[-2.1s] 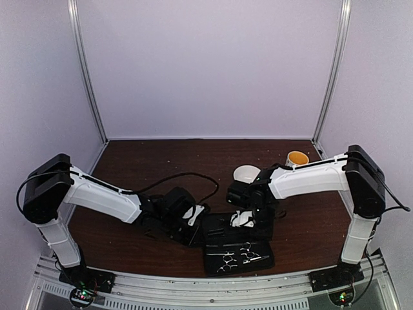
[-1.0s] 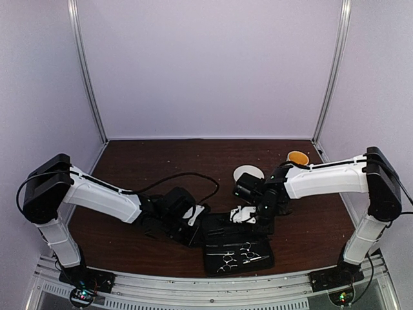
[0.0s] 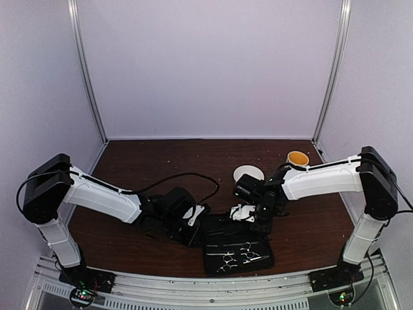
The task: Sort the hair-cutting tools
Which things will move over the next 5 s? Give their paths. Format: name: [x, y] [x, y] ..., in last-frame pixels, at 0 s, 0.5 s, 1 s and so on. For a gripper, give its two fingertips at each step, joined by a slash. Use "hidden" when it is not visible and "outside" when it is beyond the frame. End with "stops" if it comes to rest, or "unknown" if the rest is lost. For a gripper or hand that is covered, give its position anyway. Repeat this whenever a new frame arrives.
robot's left gripper: [204, 244]/[205, 244] [204, 244]/[205, 244] [207, 245]/[207, 245] [210, 243]/[210, 243] [209, 243]/[210, 243] [210, 243]/[210, 244] [210, 247]/[211, 247] [212, 246]/[212, 246] [213, 245]/[214, 245] [205, 228]/[210, 232] [182, 185]/[198, 193]
robot's right gripper: [257, 227]/[257, 226] [260, 225]/[260, 224] [257, 234]/[257, 234] [260, 235]/[260, 235] [262, 238]/[262, 237] [263, 238]/[263, 237] [257, 240]/[257, 239] [250, 240]/[251, 239] [247, 242]/[249, 239] [254, 229]/[257, 223] [256, 203]/[257, 194]

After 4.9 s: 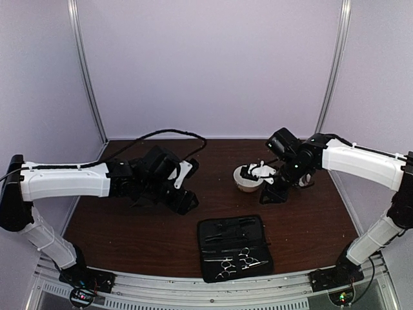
black zippered tool case: [234, 248] [234, 248] [234, 248] [234, 248] [234, 248] [227, 237] [223, 228] [223, 226] [223, 226] [223, 227] [225, 231]
robot's left gripper: [184, 196]/[198, 205] [192, 188]/[204, 195] [206, 206]/[211, 216] [212, 215]/[214, 222] [213, 219]/[213, 220] [207, 207]/[207, 208] [208, 204]/[208, 205] [205, 245]/[208, 260] [185, 167]/[199, 180] [202, 194]/[213, 200] [211, 204]/[216, 207]
robot's right gripper: [261, 203]/[263, 195] [253, 204]/[255, 189] [263, 189]/[268, 173] [268, 182]/[275, 168] [267, 185]/[273, 172] [269, 183]/[275, 171] [269, 183]/[275, 171] [268, 184]/[275, 171] [264, 190]/[267, 178] [264, 202]/[265, 191] [264, 205]/[265, 195]

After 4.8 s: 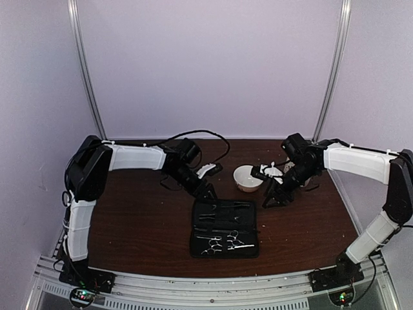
black zippered tool case: [225, 229] [226, 235] [227, 243] [228, 246] [228, 246] [228, 246] [218, 244] [201, 238] stops
robot's left gripper: [211, 200]/[218, 203] [211, 209]/[213, 211] [215, 234]/[217, 239] [214, 247]/[219, 257] [214, 246]/[218, 255] [210, 225]/[216, 237] [194, 225]/[203, 235] [173, 204]/[184, 212] [178, 219]/[186, 227] [187, 230]/[190, 235] [190, 233]/[191, 235]
robot's right gripper: [264, 206]/[265, 195] [263, 205]/[265, 194] [263, 205]/[265, 194] [264, 205]/[265, 194] [271, 193]/[273, 180] [263, 234]/[261, 222] [252, 254]/[247, 244] [225, 246]/[222, 236] [242, 211]/[242, 196] [249, 221]/[250, 200] [241, 227]/[243, 218]

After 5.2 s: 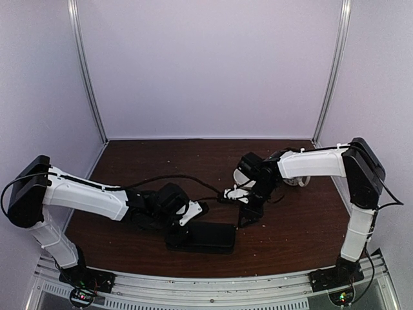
black zippered tool case: [201, 237] [201, 237] [201, 237] [207, 242] [209, 245] [209, 244] [212, 243] [214, 242] [215, 242] [210, 241] [191, 235]
robot's left gripper: [190, 233]/[191, 234] [190, 232]/[191, 234] [190, 233]/[191, 234] [193, 229]/[198, 241] [219, 234]/[221, 249] [228, 244]/[228, 255] [228, 240]/[229, 243] [233, 243]/[234, 246] [233, 242]/[234, 245] [231, 243]/[231, 246] [209, 234]/[209, 237]
robot's right gripper: [240, 226]/[241, 216] [238, 233]/[238, 226] [237, 233]/[237, 230] [244, 230]/[244, 229] [245, 230]/[245, 230] [245, 230]/[245, 230] [245, 231]/[245, 230] [254, 235]/[253, 235] [254, 249]/[254, 248] [261, 251]/[260, 246] [251, 247]/[251, 239]

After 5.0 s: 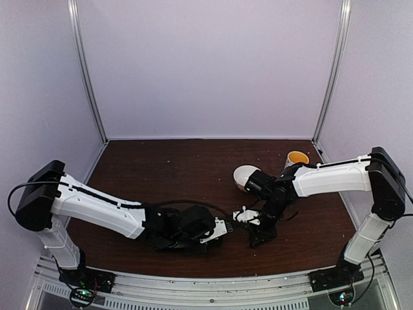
black zippered tool case: [190, 235] [185, 240] [183, 241] [181, 243] [181, 244] [183, 244] [187, 244] [191, 241] [189, 233] [187, 225] [190, 225]
robot's left gripper: [207, 235]/[208, 238] [202, 237]/[202, 240] [198, 238]/[198, 241] [196, 238]/[196, 241] [195, 238]/[195, 240] [197, 242]/[198, 245] [205, 242]/[205, 245] [209, 241]/[209, 243] [199, 222]/[204, 234] [166, 210]/[175, 220] [171, 225]/[178, 231]
robot's right gripper: [251, 247]/[251, 239] [246, 243]/[246, 233] [223, 239]/[224, 230] [217, 243]/[217, 235] [219, 244]/[218, 242] [226, 239]/[226, 239] [232, 243]/[232, 243] [232, 253]/[232, 252] [230, 229]/[230, 229] [228, 214]/[228, 214] [228, 224]/[228, 223]

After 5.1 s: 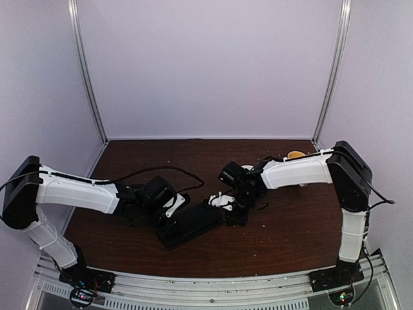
black zippered tool case: [190, 225] [200, 229] [199, 229] [198, 223] [199, 222] [199, 222] [200, 221] [200, 220] [199, 214] stops
robot's left gripper: [172, 225]/[179, 232] [188, 223]/[191, 225] [168, 212]/[178, 218] [172, 223]/[179, 227] [185, 220]/[190, 231] [196, 235]/[199, 247] [202, 236]/[204, 248] [207, 239]/[208, 245] [209, 232]/[209, 234] [205, 226]/[208, 238] [182, 178]/[193, 187]
robot's right gripper: [228, 225]/[228, 224] [216, 246]/[216, 246] [224, 239]/[224, 238] [221, 215]/[221, 215] [221, 215]/[221, 215] [221, 216]/[221, 215] [220, 217]/[220, 216] [219, 217]/[219, 217] [227, 239]/[227, 238] [225, 241]/[225, 240] [233, 231]/[233, 231]

